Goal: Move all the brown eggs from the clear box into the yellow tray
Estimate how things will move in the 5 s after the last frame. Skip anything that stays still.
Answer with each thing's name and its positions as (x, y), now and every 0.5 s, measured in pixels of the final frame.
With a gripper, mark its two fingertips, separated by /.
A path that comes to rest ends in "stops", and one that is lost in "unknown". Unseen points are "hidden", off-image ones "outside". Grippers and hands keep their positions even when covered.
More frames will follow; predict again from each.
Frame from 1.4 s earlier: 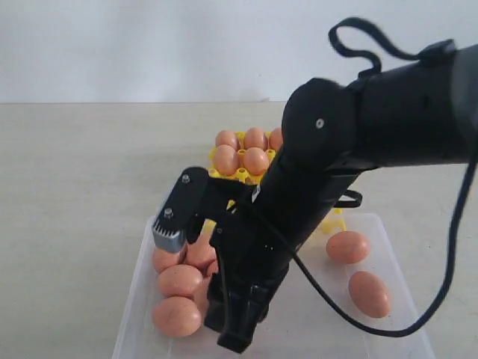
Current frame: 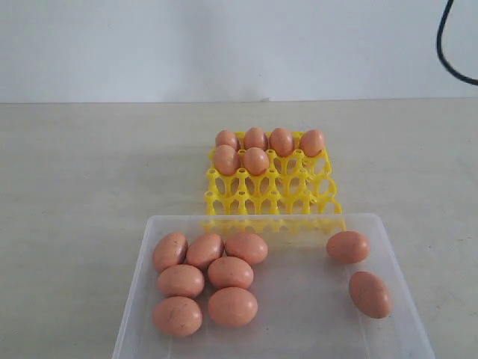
brown egg: hidden hidden (298, 13) (283, 41) (264, 123) (275, 123) (282, 137) (290, 150) (289, 147) (285, 153) (290, 148)
robot's right gripper: outside outside (283, 29)/(303, 10) (268, 58)/(287, 47) (254, 134)/(268, 121) (265, 133)/(278, 124) (281, 143)/(296, 134) (279, 159)/(293, 149) (278, 156)/(293, 146) (274, 163)/(289, 151) (280, 155)/(295, 144)

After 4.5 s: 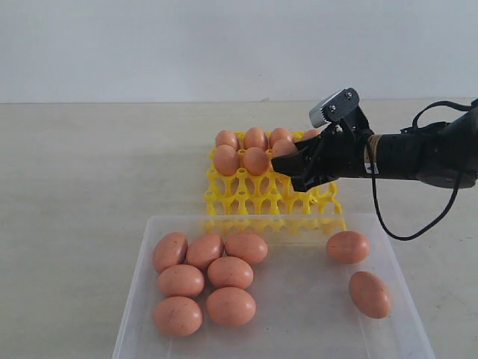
robot's right gripper: (274, 163)/(289, 151) (280, 155)/(295, 144) (277, 153)/(293, 142) (277, 153)/(293, 141) (269, 158)/(286, 146) (269, 157)/(289, 142) (265, 123)/(286, 112) (305, 61)/(306, 61) (263, 184)/(263, 184) (418, 120)/(418, 120) (277, 57)/(277, 57)

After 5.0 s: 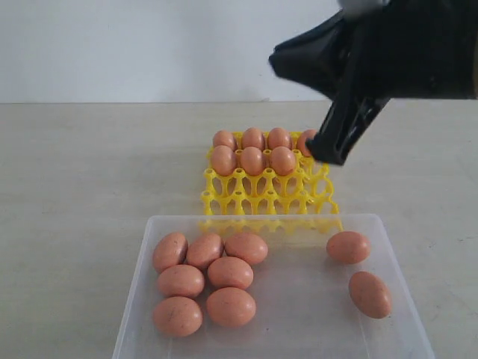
brown egg: (232, 307) (232, 307) (232, 307) hidden (232, 307) (218, 299) (226, 207) (409, 59) hidden (324, 72) (301, 124)
robot's right gripper: (277, 57)/(277, 57) (433, 34)/(433, 34) (346, 277)/(346, 277) (213, 341)/(207, 290) (229, 332)/(229, 286) (232, 338)/(234, 300) (170, 217)/(197, 188) (374, 60)/(419, 61) outside (281, 95)/(302, 87) (277, 136)/(296, 126)

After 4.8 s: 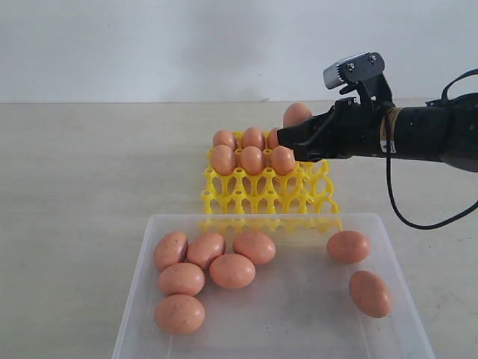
brown egg: (282, 160) (282, 160) (282, 160) (282, 160) (282, 160) (281, 160) (276, 159) (272, 160) stops
brown egg: (298, 118) (306, 132) (314, 142) (320, 132) (318, 122) (319, 142) (311, 145) (308, 148) (306, 150) (303, 142) (300, 136)
yellow egg tray: (269, 182) (269, 182) (269, 182) (269, 182) (269, 182) (268, 182) (264, 182) (258, 182) stops
robot's right gripper: (279, 135)/(299, 126) (289, 148)/(307, 139) (300, 169)/(318, 159) (303, 147)/(322, 136) (299, 132)/(319, 124) (303, 153)/(322, 142) (296, 162)/(314, 153) (291, 169)/(308, 157) (291, 169)/(308, 158) (288, 156)/(305, 144) (285, 153)/(302, 139)

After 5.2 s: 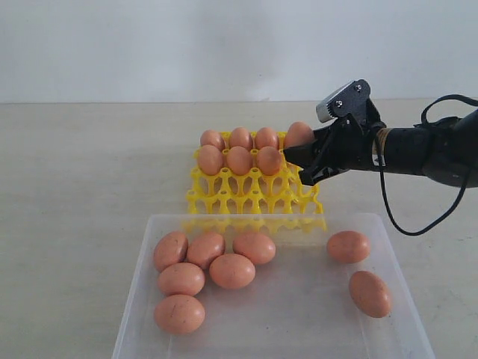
brown egg: (300, 136) (305, 136) (299, 142) (294, 152) (301, 156) stops
robot's right gripper: (286, 153)/(302, 140) (290, 153)/(306, 140) (291, 156)/(307, 143) (282, 167)/(299, 151) (284, 157)/(310, 142) (311, 119)/(314, 118) (362, 190)/(362, 190) (408, 287)/(408, 286) (336, 307)/(362, 270) (249, 296)/(253, 247) (230, 289)/(231, 242)

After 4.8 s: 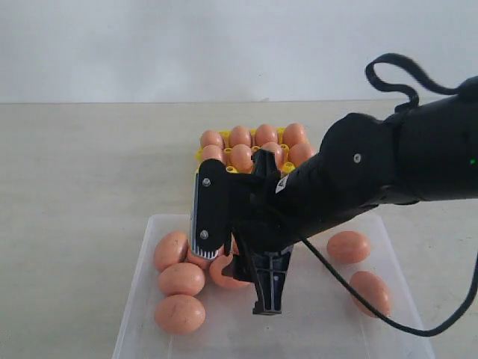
brown egg: (232, 271) (230, 267) (228, 263) (231, 261) (235, 259) (233, 239) (225, 192) (216, 145) (204, 100) (188, 56) (173, 13)
brown egg: (370, 294) (361, 290) (352, 286) (331, 285) (310, 283) (301, 279) (310, 270) (318, 262) (322, 258) stops
clear plastic box: (273, 296) (268, 293) (264, 290) stops
robot's right gripper: (228, 269)/(228, 221) (229, 285)/(231, 254) (229, 279)/(232, 250) (227, 277)/(232, 248) (227, 294)/(238, 251) (223, 281)/(240, 254) (217, 263)/(239, 240) (190, 176)/(221, 153) (235, 6)/outside outside (145, 31)/(181, 19)

